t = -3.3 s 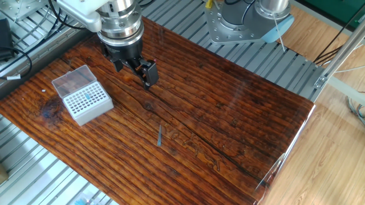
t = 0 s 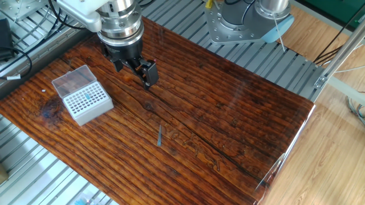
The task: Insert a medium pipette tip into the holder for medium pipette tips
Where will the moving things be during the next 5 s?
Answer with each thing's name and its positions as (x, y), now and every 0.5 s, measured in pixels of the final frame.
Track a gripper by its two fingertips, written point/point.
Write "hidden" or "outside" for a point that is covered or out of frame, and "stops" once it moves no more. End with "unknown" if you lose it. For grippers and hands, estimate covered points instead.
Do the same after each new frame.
gripper: (147, 86)/(122, 69) (135, 80)/(135, 80) (134, 78)/(134, 78) (133, 79)/(132, 79) (132, 82)/(132, 82) (132, 88)/(132, 88) (140, 104)/(140, 104) (146, 110)/(146, 109) (153, 109)/(152, 109) stops

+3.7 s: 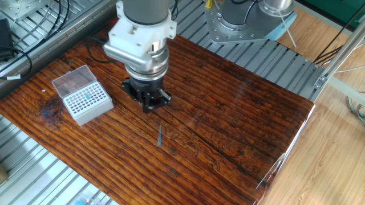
gripper: (148, 110)/(148, 110) (150, 106)/(150, 106) (151, 107)/(151, 107) (154, 107)/(153, 107) (155, 107)/(155, 107) (157, 97)/(154, 97) (153, 107)/(153, 107) (156, 127)/(153, 126) (156, 133)/(153, 132) (161, 118)/(157, 118) (158, 125)/(153, 124)

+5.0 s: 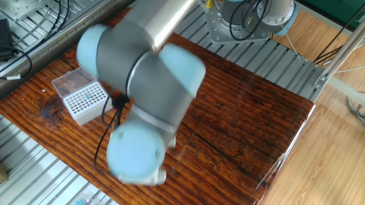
gripper: (158, 121)/(154, 121) (163, 130)/(158, 129) (169, 122)/(164, 121) (168, 128)/(162, 127) (168, 131)/(160, 130) (166, 137)/(156, 137) (164, 142)/(154, 142) (162, 143)/(159, 143) (162, 142)/(161, 142) (169, 131)/(168, 131) (178, 118)/(175, 119)

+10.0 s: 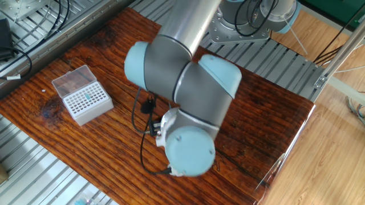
gripper: (181, 114)/(170, 117) (177, 114)/(167, 116) (176, 110)/(165, 112) (177, 110)/(166, 112) (181, 105)/(169, 108) (181, 106)/(170, 109) (180, 108)/(169, 109) (177, 109)/(166, 111) (177, 110)/(166, 111) (177, 113)/(167, 114) (177, 115)/(167, 116)

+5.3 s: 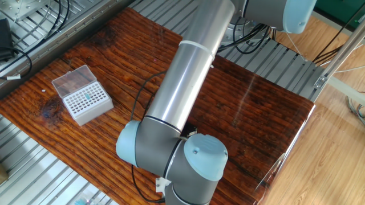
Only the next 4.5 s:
gripper: (177, 115)/(167, 116) (178, 114)/(168, 115) (179, 114)/(170, 115) (179, 114)/(171, 115) (178, 114)/(170, 114) (177, 113)/(170, 114) (176, 114)/(170, 114) (173, 114)/(173, 114) (173, 112)/(173, 112) (173, 111)/(173, 111)

